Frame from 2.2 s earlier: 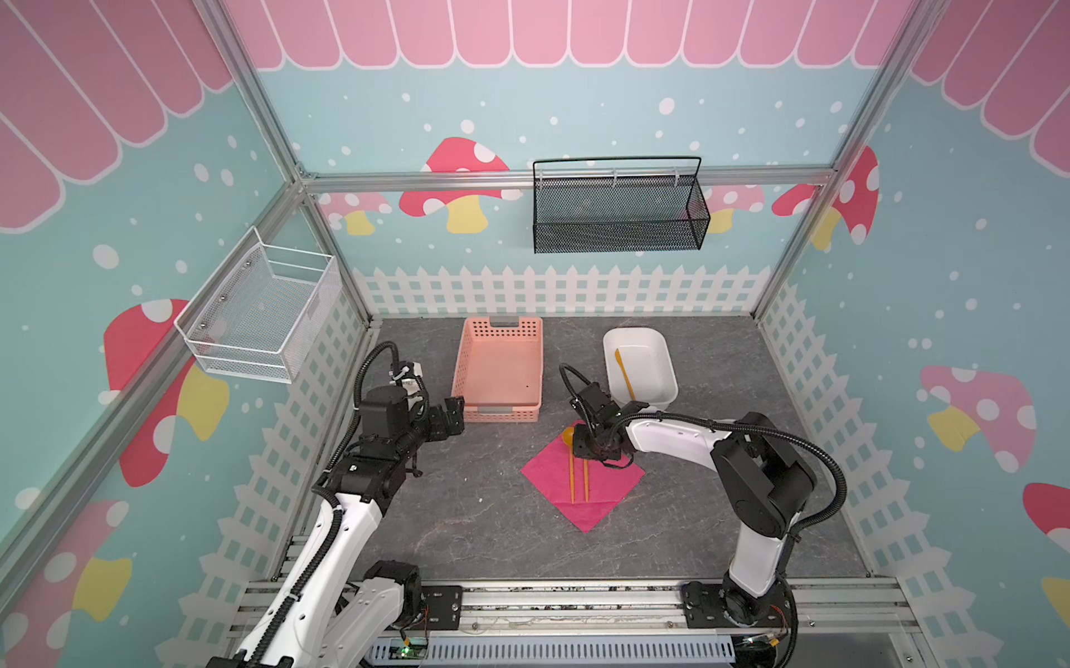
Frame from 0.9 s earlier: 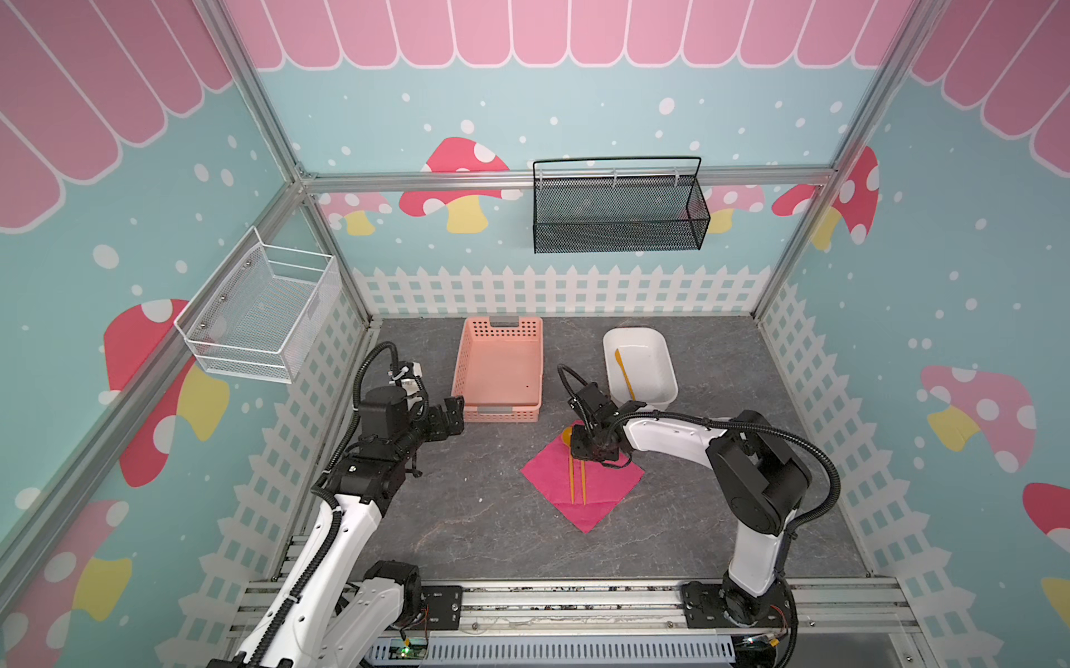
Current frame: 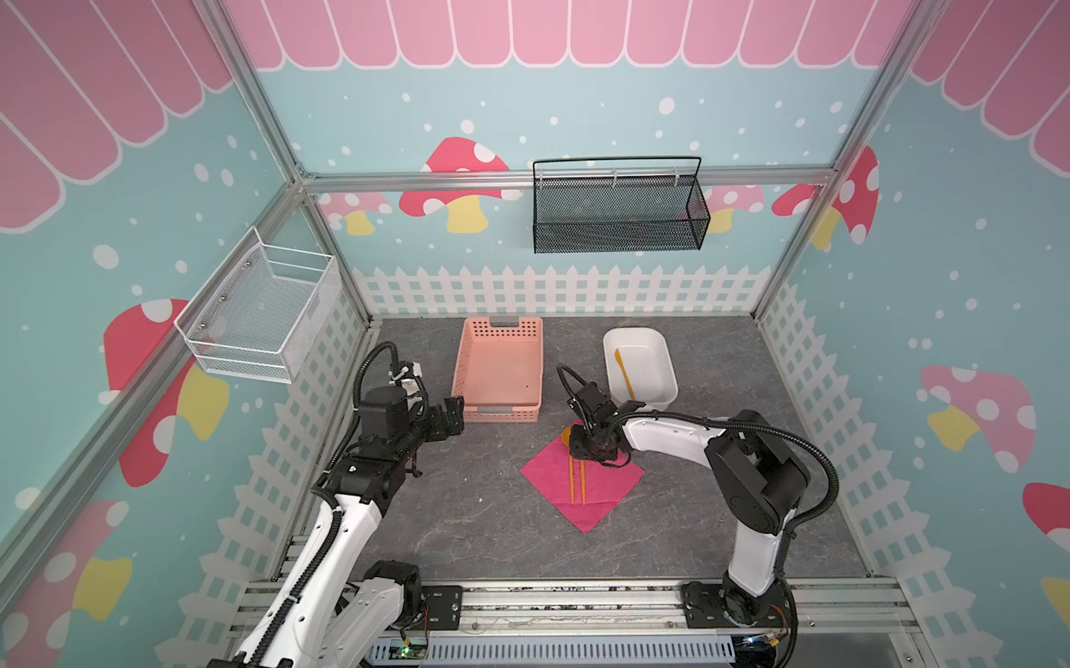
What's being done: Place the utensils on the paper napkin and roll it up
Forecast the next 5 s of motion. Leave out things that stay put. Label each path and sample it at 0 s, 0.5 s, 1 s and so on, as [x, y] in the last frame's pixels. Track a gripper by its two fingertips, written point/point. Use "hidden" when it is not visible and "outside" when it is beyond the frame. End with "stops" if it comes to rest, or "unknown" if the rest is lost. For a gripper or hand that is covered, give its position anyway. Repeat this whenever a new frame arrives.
robot's left gripper: [417, 404]/[461, 399] [420, 405]/[463, 400] [457, 387]/[495, 390] [492, 344]/[521, 360] [486, 347]/[517, 362] [477, 350]/[512, 362] stops
robot's right gripper: [576, 450]/[584, 452] [578, 436]/[591, 438] [612, 405]/[624, 406] [631, 380]/[643, 379] [634, 373]/[644, 372] [623, 372]/[632, 372] [624, 378]/[630, 378] [626, 377]/[629, 377] [629, 377]/[631, 377] [632, 369]/[634, 369] [637, 371]/[639, 371]

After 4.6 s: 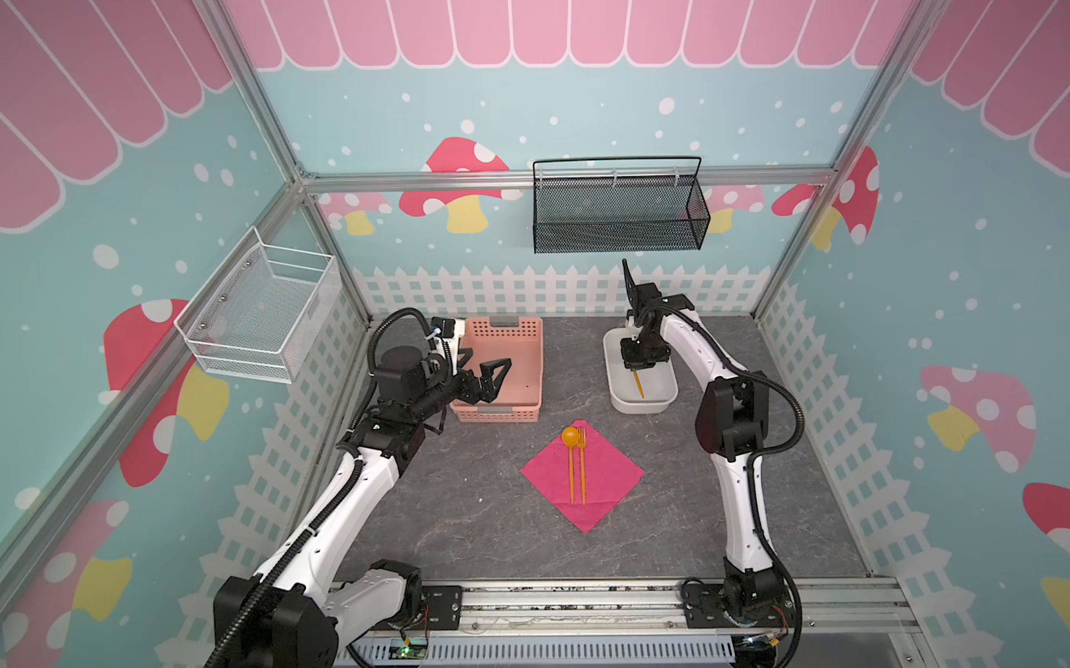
yellow plastic knife: [634, 371] [640, 372] [636, 407] [633, 441] [645, 454] stops
robot's right gripper: [634, 368]/[635, 367] [640, 374]/[641, 373] [643, 405]/[645, 405] [625, 439]/[627, 439] [619, 444]/[623, 444] [637, 439]/[647, 435] [636, 447]/[643, 437] [645, 456]/[649, 445] [648, 452]/[651, 443] [646, 451]/[648, 446] [644, 452]/[645, 450]

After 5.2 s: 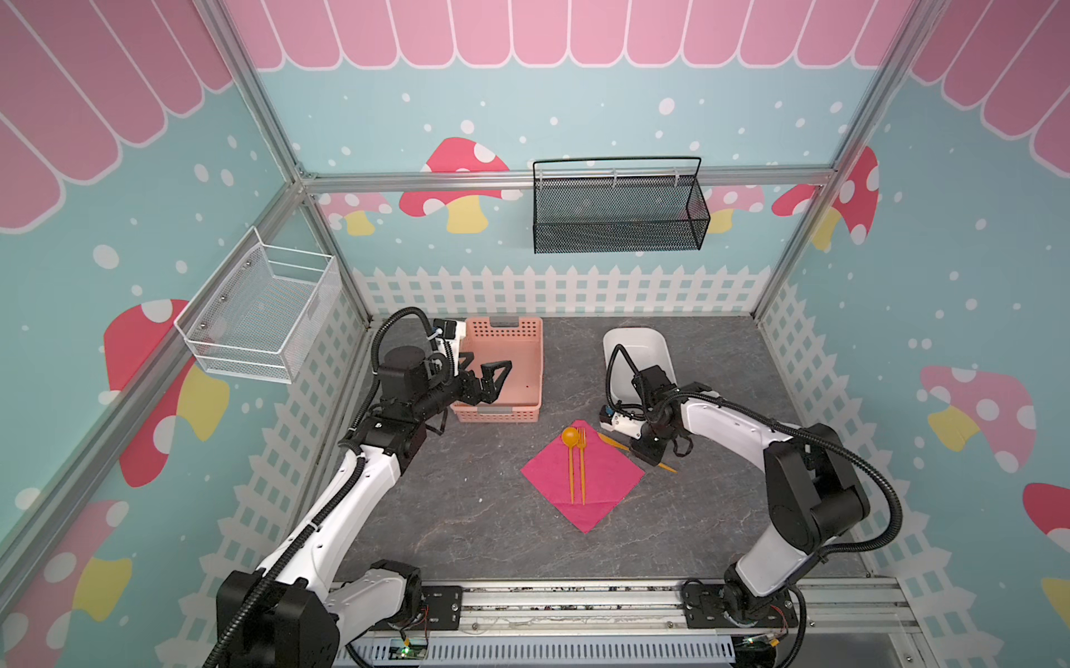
yellow plastic knife: [637, 453] [622, 458] [612, 461] [603, 462] [597, 461] stops
robot's right gripper: [636, 453]/[636, 452] [621, 457]/[622, 456] [608, 460]/[610, 460] [601, 462]/[603, 462] [594, 461]/[596, 461] [593, 461]/[595, 462] [591, 460]/[593, 460] [591, 460]/[594, 461] [590, 452]/[599, 453] [594, 451]/[604, 450] [589, 464]/[601, 446]

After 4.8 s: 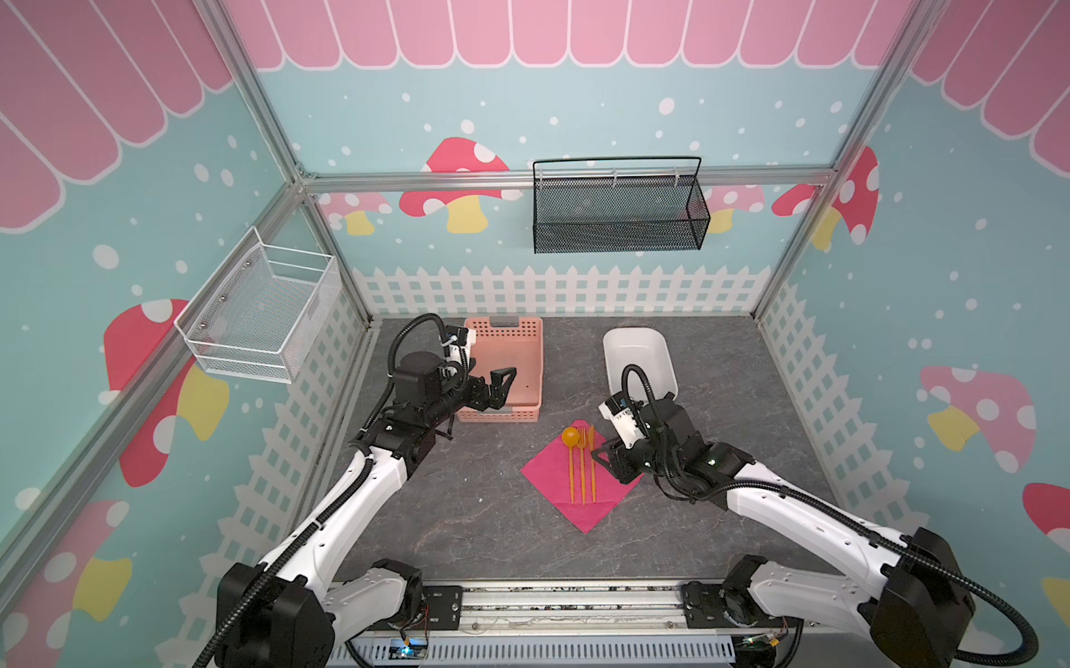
robot's left gripper: [476, 361]/[514, 371] [484, 378]/[522, 390] [482, 384]/[520, 398] [481, 385]/[519, 399] [488, 388]/[526, 403] [509, 422]/[545, 436] [517, 443]/[552, 456] [528, 462]/[558, 472] [545, 480]/[559, 483] [562, 499]/[563, 499] [567, 498]/[567, 498]
robot's right gripper: [592, 454]/[602, 448] [584, 491]/[589, 459] [593, 537]/[589, 504] [584, 533]/[582, 502] [582, 518]/[582, 489] [585, 512]/[587, 481] [586, 498]/[590, 468] [590, 490]/[595, 461] stops

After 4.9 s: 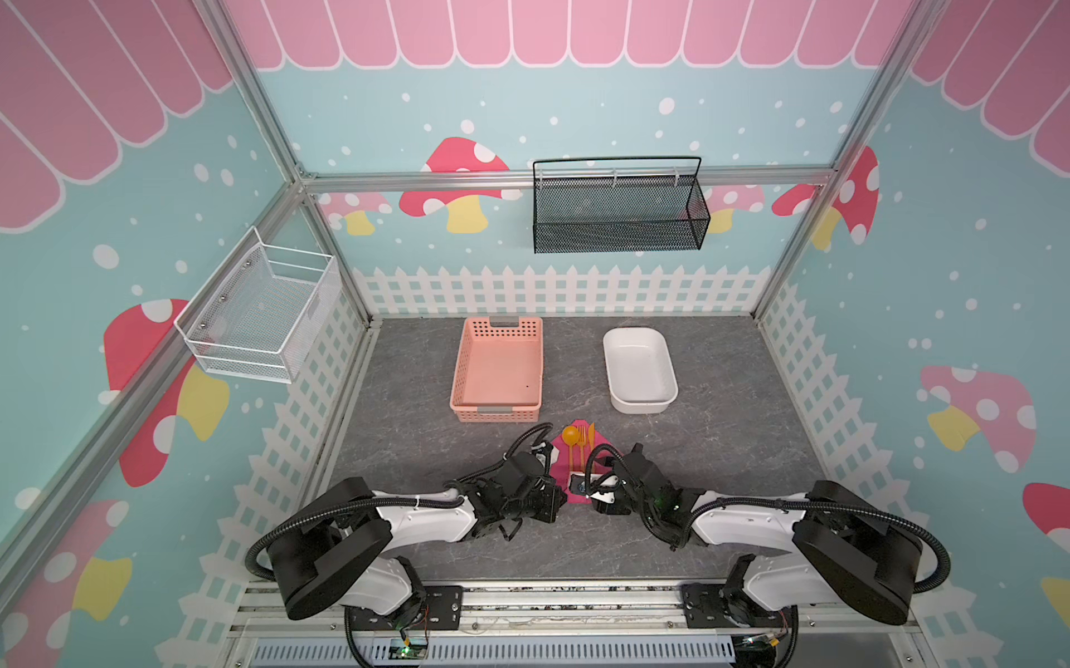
robot's right gripper: [589, 489]/[595, 460] [582, 469]/[595, 445] [582, 474]/[596, 467] [586, 489]/[591, 488] [578, 491]/[581, 490] [576, 485]/[579, 485] [578, 483]/[581, 484] [578, 479]/[582, 480] [599, 480]/[603, 480] [598, 493]/[601, 494] [599, 494]/[600, 494]

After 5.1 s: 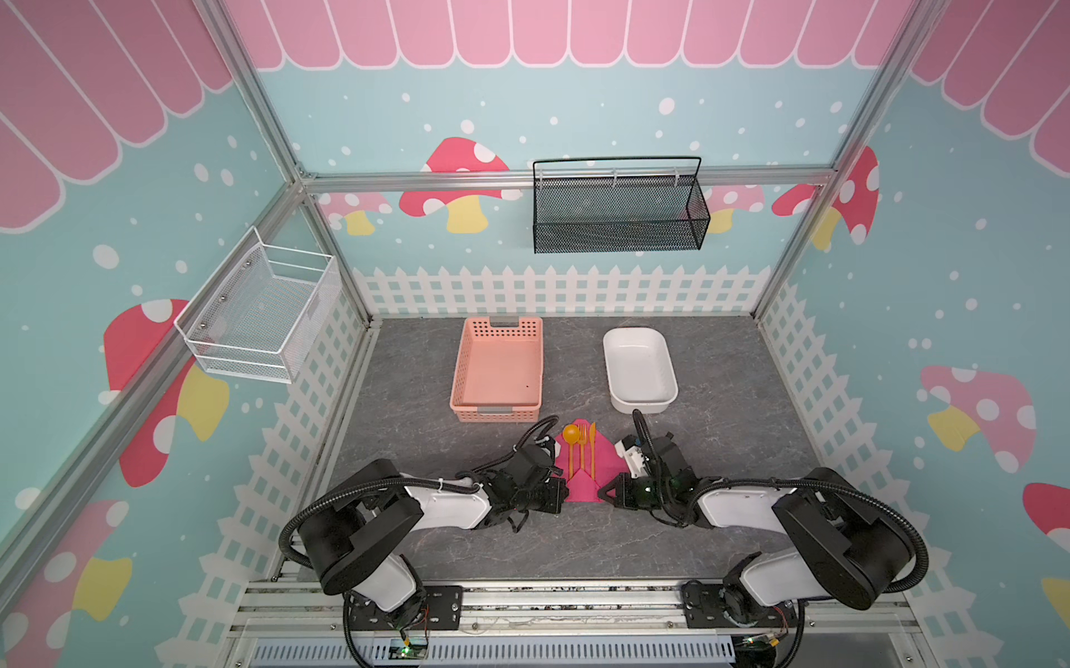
robot's left gripper: [567, 492]/[567, 493] [566, 494]/[567, 494] [560, 503]/[561, 503] [560, 506]/[561, 506] [587, 489]/[588, 489] stops
robot's right gripper: [599, 494]/[600, 494] [597, 494]/[598, 495] [601, 503]/[602, 503] [606, 503]/[606, 503] [606, 499]/[607, 499] [607, 498]/[609, 498] [609, 494]/[618, 495] [633, 464]/[648, 468] [634, 466]/[649, 470] [624, 478]/[634, 483] [626, 473]/[635, 478]

